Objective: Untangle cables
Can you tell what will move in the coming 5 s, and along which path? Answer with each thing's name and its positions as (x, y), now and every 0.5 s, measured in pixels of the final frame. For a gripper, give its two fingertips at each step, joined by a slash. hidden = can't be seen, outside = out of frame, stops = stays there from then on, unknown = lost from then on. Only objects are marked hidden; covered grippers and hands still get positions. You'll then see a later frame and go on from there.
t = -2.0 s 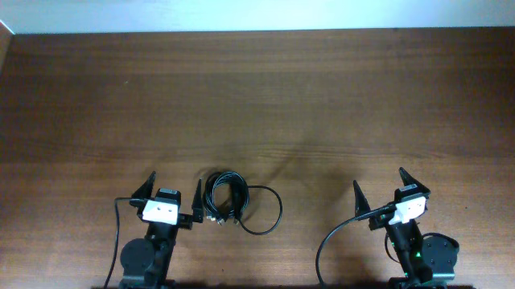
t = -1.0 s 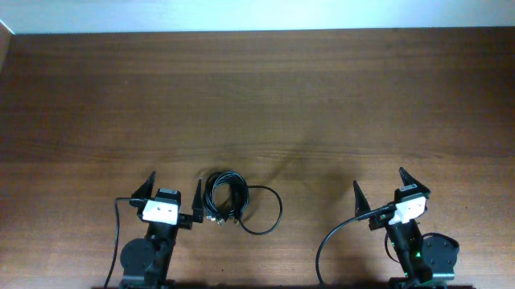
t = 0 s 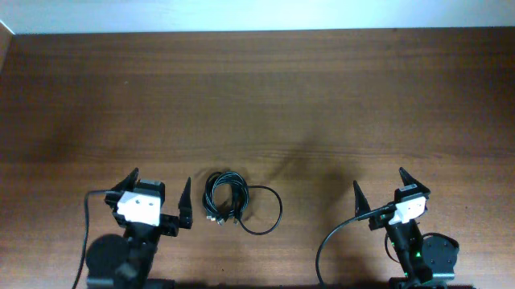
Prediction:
black cable bundle: (233, 199) (233, 199) (233, 199) (233, 199) (233, 199) (233, 199) (234, 192) (236, 175) (235, 163) (246, 162) (267, 150)
robot's left gripper: (140, 170)/(189, 179) (142, 150)/(189, 162) (183, 161)/(218, 176) (190, 169)/(224, 181) (193, 181)/(226, 193) (194, 187)/(226, 198) (212, 194)/(213, 195) (210, 151)/(212, 152) (205, 150)/(207, 150) (221, 151)/(223, 152) (239, 131)/(240, 132)
robot's right gripper: (356, 182)/(397, 169) (356, 182)/(397, 169) (356, 182)/(398, 169) (356, 182)/(398, 169) (356, 182)/(398, 169) (356, 182)/(397, 169) (356, 182)/(397, 169) (356, 182)/(398, 169) (357, 180)/(399, 167) (369, 190)/(413, 173) (348, 198)/(377, 168)

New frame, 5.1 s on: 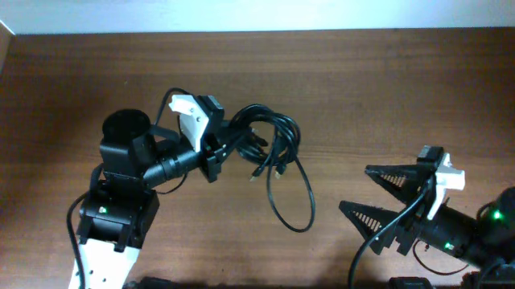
black cable bundle: (272, 147) (296, 153) (304, 186) (316, 210) (341, 195) (343, 189) (324, 187) (322, 193) (346, 205) (361, 210) (343, 190)
robot's left gripper: (248, 126)/(249, 127) (276, 129)/(278, 131) (290, 169)/(290, 171) (313, 179)/(313, 181) (338, 167)/(338, 170) (342, 174)/(342, 177) (305, 156)/(305, 159) (309, 167)/(309, 170) (333, 181)/(333, 184) (350, 195)/(350, 198) (331, 178)/(330, 181)
robot's right gripper: (342, 204)/(364, 170) (343, 202)/(355, 163) (344, 199)/(356, 160) (343, 202)/(354, 167) (342, 207)/(352, 174) (356, 174)/(378, 159) (354, 173)/(380, 153) (343, 193)/(364, 163) (342, 197)/(359, 164) (397, 149)/(438, 149) (448, 148)/(495, 164)

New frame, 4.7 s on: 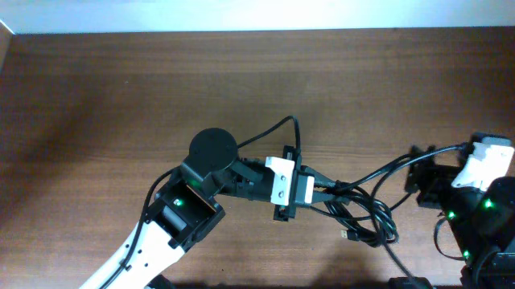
black cable bundle: (364, 209) (330, 177) (327, 177) (325, 179) (326, 176) (328, 170) (343, 180) (355, 185) (353, 178) (353, 169) (351, 161)
robot's left gripper: (350, 195)/(350, 198) (315, 163)/(316, 165) (309, 152)/(309, 154) (312, 162)/(312, 165) (313, 148)/(314, 150) (312, 143)/(313, 145) (340, 160)/(340, 162) (343, 173)/(343, 175) (313, 141)/(314, 143) (337, 151)/(341, 168) (317, 141)/(339, 181)
robot's right gripper: (414, 148)/(458, 154) (394, 154)/(437, 153) (355, 174)/(390, 154) (363, 163)/(395, 147) (349, 181)/(374, 157) (348, 183)/(372, 159) (351, 178)/(377, 156) (402, 159)/(442, 161) (355, 177)/(384, 160) (359, 175)/(359, 174) (368, 159)/(368, 159)

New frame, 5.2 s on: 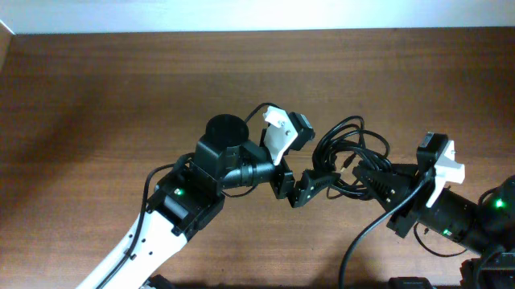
black cable bundle: (348, 160) (348, 161) (346, 153) (343, 145) (343, 148) (344, 153) (345, 155) (326, 130) (344, 137) (355, 143) (361, 149)
robot's left gripper: (314, 137)/(338, 176) (328, 156)/(336, 183) (332, 174)/(332, 175) (321, 158)/(321, 159) (319, 163)/(320, 165) (321, 171)/(321, 173) (323, 179)/(324, 180) (301, 147)/(302, 148) (318, 161)/(319, 162) (328, 166)/(329, 168) (326, 158)/(331, 176)
robot's right gripper: (357, 166)/(358, 166) (355, 164)/(355, 164) (361, 154)/(361, 154) (360, 156)/(387, 141) (373, 139)/(405, 127) (367, 130)/(397, 121) (407, 126)/(446, 134) (392, 139)/(429, 139) (349, 170)/(375, 144) (357, 164)/(358, 163) (367, 157)/(368, 157)

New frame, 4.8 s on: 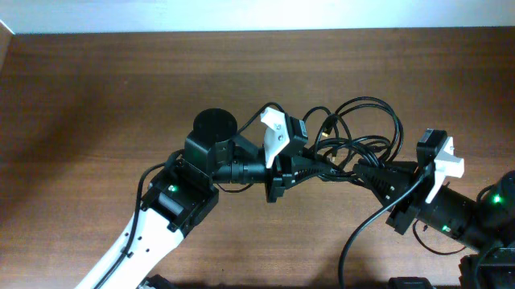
black cable bundle: (357, 144) (367, 157) (343, 166) (335, 170) (334, 171) (332, 171) (329, 170) (331, 166) (332, 163) (326, 166) (324, 169)
robot's left gripper: (329, 165)/(329, 167) (320, 153)/(332, 194) (316, 153)/(317, 207) (326, 178)/(323, 209) (327, 199)/(327, 199) (324, 170)/(324, 170) (225, 142)/(225, 142) (229, 150)/(269, 162) (292, 170)/(307, 221) (309, 182)/(311, 221) (316, 193)/(315, 220)
robot's right gripper: (356, 165)/(356, 165) (381, 148)/(381, 148) (354, 155)/(354, 155) (346, 157)/(346, 157) (344, 160)/(344, 160) (346, 158)/(346, 158) (348, 156)/(348, 156) (351, 153)/(351, 153) (343, 153)/(343, 153) (340, 156)/(340, 156) (335, 159)/(335, 158)

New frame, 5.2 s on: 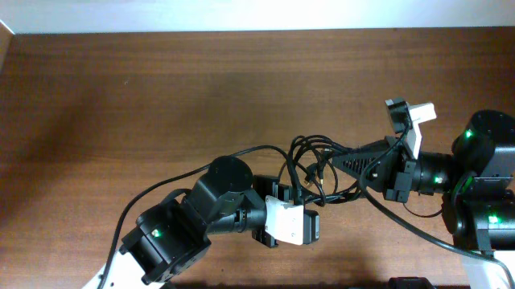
black cable bundle: (324, 171) (323, 173) (322, 174) (325, 174) (309, 182) (305, 193) stops
robot's left gripper: (316, 197)/(315, 215) (321, 199)/(321, 199) (302, 175)/(302, 175) (304, 150)/(304, 150) (305, 142)/(306, 142) (267, 167)/(290, 208) (293, 186)/(308, 224) (293, 186)/(304, 215) (224, 145)/(263, 158) (219, 141)/(258, 165) (278, 179)/(288, 217)
robot's right gripper: (334, 161)/(334, 161) (335, 159)/(335, 159) (330, 152)/(332, 141) (330, 154)/(331, 145) (335, 155)/(353, 158) (338, 155)/(357, 157) (338, 152)/(357, 154) stops

